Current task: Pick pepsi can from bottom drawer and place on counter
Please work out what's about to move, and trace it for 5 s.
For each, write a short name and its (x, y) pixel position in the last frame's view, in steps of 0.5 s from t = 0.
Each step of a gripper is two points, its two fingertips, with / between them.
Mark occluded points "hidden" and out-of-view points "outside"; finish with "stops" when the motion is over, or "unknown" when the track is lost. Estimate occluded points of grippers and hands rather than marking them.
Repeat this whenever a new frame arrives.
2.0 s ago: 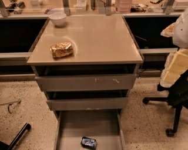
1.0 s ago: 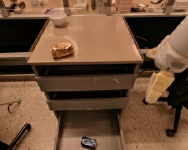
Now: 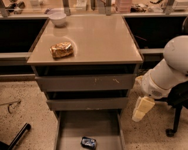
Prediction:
robot gripper: (135, 79)/(135, 120) (131, 87)/(126, 124) (125, 92)/(119, 125) (124, 95)/(119, 128) (120, 102)/(116, 134) (116, 108)/(112, 140) (115, 110)/(111, 142) (110, 116)/(108, 144) (109, 118)/(106, 146) (103, 122)/(101, 149) (98, 124)/(95, 149)

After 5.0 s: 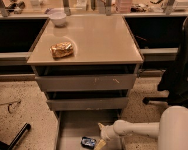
blue pepsi can: (88, 143) (88, 143) (88, 143) (88, 143) (88, 142) (88, 142) (88, 142) (88, 140) (89, 139) (88, 135) (89, 134)
robot gripper: (98, 124)/(95, 149) (97, 124)/(94, 149) (93, 125)/(90, 149) (88, 126)/(86, 149) (87, 127)/(84, 149) (87, 129)/(84, 149) (88, 130)/(83, 149) (86, 132)/(83, 146) (86, 132)/(84, 144) (85, 129)/(84, 142) (85, 127)/(85, 141)

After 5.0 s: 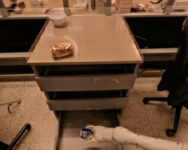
blue pepsi can: (89, 134) (88, 132) (84, 127) (78, 117) (72, 109) (67, 101) (59, 81) (59, 68) (59, 55) (56, 36) (60, 33)
robot gripper: (85, 127)/(85, 141) (85, 125)/(84, 139) (80, 120)/(79, 134) (73, 109)/(72, 125) (67, 100)/(67, 117) (61, 92)/(62, 110) (53, 71)/(54, 91) (53, 57)/(54, 78) (54, 44)/(55, 65) (50, 24)/(51, 46) (56, 22)/(55, 42)

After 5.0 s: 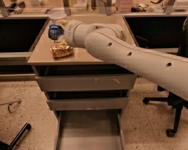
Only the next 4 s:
blue pepsi can: (60, 33) (77, 40) (84, 41) (88, 41) (93, 40) (96, 42) stops
robot gripper: (56, 22)/(55, 42) (76, 31)/(72, 48) (85, 32)/(80, 48) (88, 32)/(83, 48) (95, 32)/(88, 47) (97, 34)/(90, 48) stops

